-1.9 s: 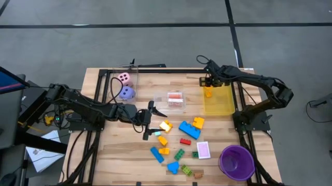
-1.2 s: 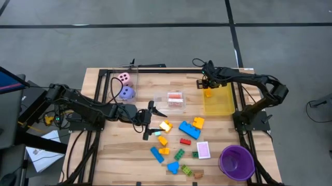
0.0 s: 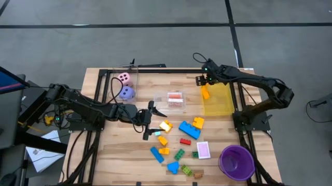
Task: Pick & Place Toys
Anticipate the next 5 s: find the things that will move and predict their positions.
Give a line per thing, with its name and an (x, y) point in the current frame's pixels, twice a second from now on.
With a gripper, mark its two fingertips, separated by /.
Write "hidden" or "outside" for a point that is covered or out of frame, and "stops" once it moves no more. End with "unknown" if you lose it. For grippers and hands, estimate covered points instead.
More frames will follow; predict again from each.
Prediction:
robot's left gripper: (167, 117)/(166, 130) (167, 117)/(166, 130) (167, 117)/(166, 130) (167, 117)/(166, 130) (166, 124)/(164, 136) (162, 130)/(160, 143) (171, 139)/(169, 154) (172, 143)/(170, 156) (169, 145)/(168, 156) (168, 146)/(167, 156) (169, 145)/(168, 153)
robot's right gripper: (202, 81)/(209, 80) (200, 81)/(207, 78) (195, 99)/(201, 92) (199, 126)/(201, 116) (203, 133)/(204, 123) stops

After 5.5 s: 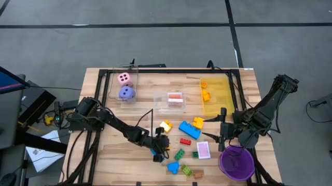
yellow curved block: (165, 148) (175, 145) (186, 139) (187, 134) (187, 131) (187, 131) (187, 131) (191, 126) (200, 114) (210, 102) (215, 95)
robot's left gripper: (169, 145)/(169, 149) (183, 146)/(182, 151) (187, 137)/(187, 142) (188, 131)/(188, 137) (187, 129)/(188, 134) (187, 129)/(187, 135) (187, 128)/(188, 134) (187, 127)/(188, 135) (179, 113)/(181, 126) (169, 115)/(170, 127) (163, 112)/(163, 124)
robot's right gripper: (202, 132)/(203, 121) (202, 132)/(203, 122) (195, 134)/(197, 123) (190, 137)/(191, 126) (189, 136)/(189, 126) (188, 135)/(188, 125) (188, 136)/(188, 125) (188, 133)/(188, 128) (191, 128)/(192, 122) (206, 107)/(209, 103) (218, 96)/(222, 94)

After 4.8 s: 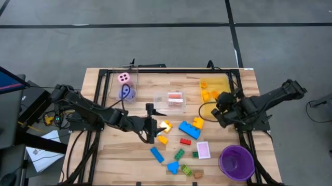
yellow curved block: (215, 95) hidden hidden hidden hidden (211, 88) stops
robot's left gripper: (167, 115)/(167, 127) (157, 108)/(159, 120) (149, 100)/(152, 111) (148, 101)/(151, 112) (148, 101)/(151, 112) (149, 101)/(151, 112) (151, 107)/(152, 118) (156, 110)/(157, 122) (168, 128)/(166, 139) (169, 136)/(166, 146) (165, 137)/(162, 146)
robot's right gripper: (216, 98)/(219, 95) (218, 90)/(222, 89) (214, 86)/(218, 85) (211, 89)/(215, 87) (208, 88)/(213, 85) (205, 85)/(212, 82) (200, 108)/(203, 101) (205, 121)/(207, 112) (207, 124)/(209, 114) stops

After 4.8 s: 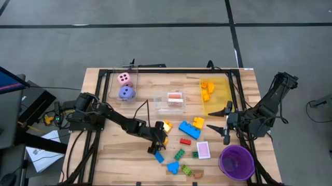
yellow curved block: (162, 140) (162, 140) (163, 139) (168, 132) (172, 126) (181, 132) (185, 134) (185, 137) (185, 137) (185, 137) (192, 130)
robot's left gripper: (167, 137)/(164, 147) (164, 136)/(161, 146) (163, 138)/(161, 144) (167, 139)/(166, 143) (173, 126)/(172, 130) (184, 132)/(182, 137) (185, 135)/(184, 139) (185, 136)/(183, 140) (185, 137)/(183, 141) (185, 137)/(182, 142) (179, 133)/(176, 141)
robot's right gripper: (207, 125)/(208, 115) (207, 126)/(208, 116) (207, 126)/(208, 116) (206, 126)/(207, 116) (196, 140)/(196, 129) (184, 144)/(183, 134) (183, 144)/(183, 135) (184, 143)/(184, 133) (184, 142)/(183, 132) (184, 140)/(183, 135) (190, 133)/(190, 128)

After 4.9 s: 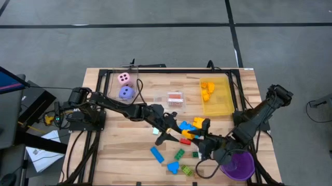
yellow curved block: (188, 134) (205, 111) hidden hidden hidden (205, 91) stops
robot's left gripper: (183, 134)/(179, 141) (169, 132)/(166, 140) (163, 119)/(162, 127) (163, 119)/(162, 126) (164, 119)/(163, 126) (164, 119)/(163, 126) (164, 119)/(163, 126) (162, 121)/(161, 128) (169, 117)/(169, 127) (170, 123)/(169, 134) (167, 127)/(166, 138)
robot's right gripper: (187, 136)/(187, 131) (205, 104)/(208, 100) (207, 90)/(211, 89) (205, 84)/(209, 83) (205, 85)/(208, 83) (203, 85)/(207, 83) (201, 85)/(208, 81) (197, 93)/(202, 87) (202, 101)/(205, 93) stops

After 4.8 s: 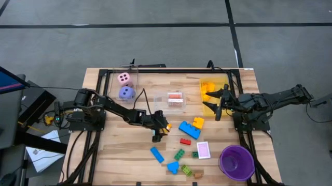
large yellow block: (165, 128) (165, 132) (164, 136) (163, 139) (163, 138) (162, 141) (163, 140) (164, 141) (168, 141) (172, 141) (174, 141)
robot's left gripper: (168, 124)/(167, 135) (166, 135)/(164, 146) (167, 137)/(164, 149) (166, 136)/(161, 147) (165, 136)/(161, 147) (166, 137)/(162, 149) (164, 135)/(159, 146) (164, 136)/(160, 146) (164, 137)/(162, 145) (174, 137)/(171, 146) (176, 139)/(173, 146)
robot's right gripper: (202, 102)/(205, 94) (202, 102)/(205, 94) (202, 103)/(205, 95) (202, 104)/(205, 96) (202, 104)/(205, 96) (202, 105)/(204, 97) (202, 105)/(204, 97) (202, 105)/(204, 97) (202, 109)/(203, 100) (190, 130)/(189, 120) (175, 146)/(172, 136)

